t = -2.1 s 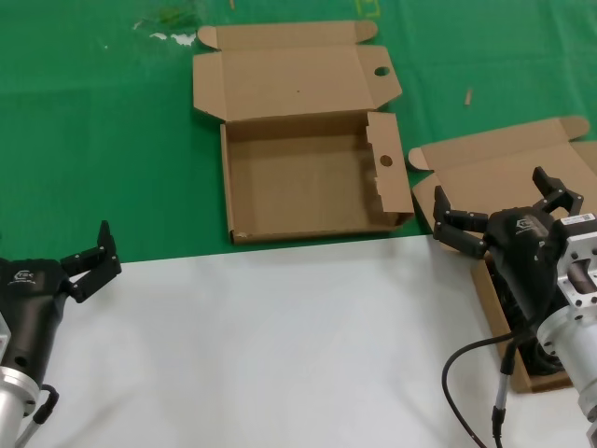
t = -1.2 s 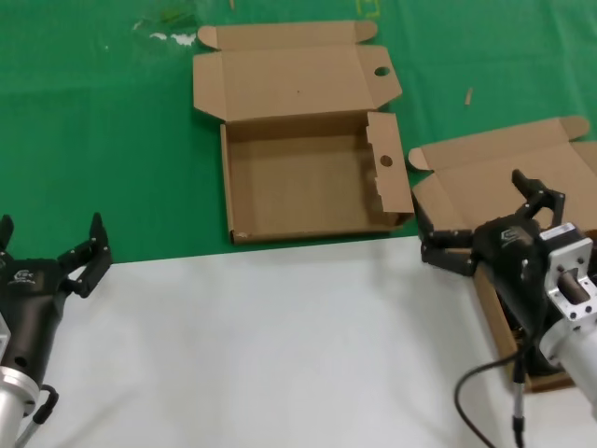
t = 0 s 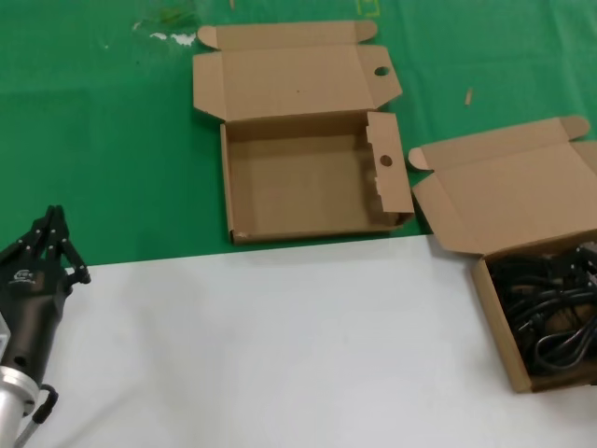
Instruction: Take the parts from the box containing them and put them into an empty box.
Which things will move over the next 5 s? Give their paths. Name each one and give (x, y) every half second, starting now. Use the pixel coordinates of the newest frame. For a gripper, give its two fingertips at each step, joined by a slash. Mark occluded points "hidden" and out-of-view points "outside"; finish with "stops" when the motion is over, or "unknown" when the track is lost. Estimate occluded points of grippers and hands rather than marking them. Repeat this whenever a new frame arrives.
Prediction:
bundled black power cord: (583, 327) (583, 327) (584, 324) (588, 317) (564, 286) (492, 241) (366, 186) (309, 186) (290, 197) stops
robot's right gripper: (595, 385)/(552, 287) outside/(553, 291) (594, 366)/(560, 304) (580, 351)/(565, 323) (576, 327)/(569, 314) (512, 262)/(508, 250) (368, 188)/(365, 177) (309, 196)/(306, 187) (294, 204)/(289, 188) (278, 213)/(275, 176) (270, 230)/(273, 152)

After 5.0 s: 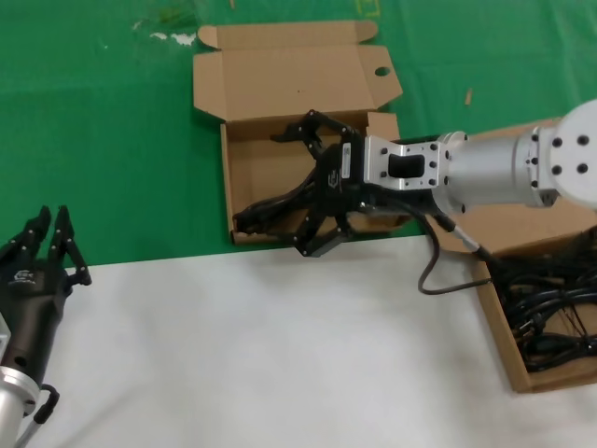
robot's left gripper: (47, 208)/(59, 208) (34, 210)/(71, 210) (15, 215)/(87, 214) outside/(98, 220) stops
robot's right gripper: (270, 230)/(273, 152) (253, 218)/(283, 121) (267, 192)/(325, 106) (315, 175)/(394, 112) (389, 179)/(480, 145) (437, 194)/(532, 175) stops

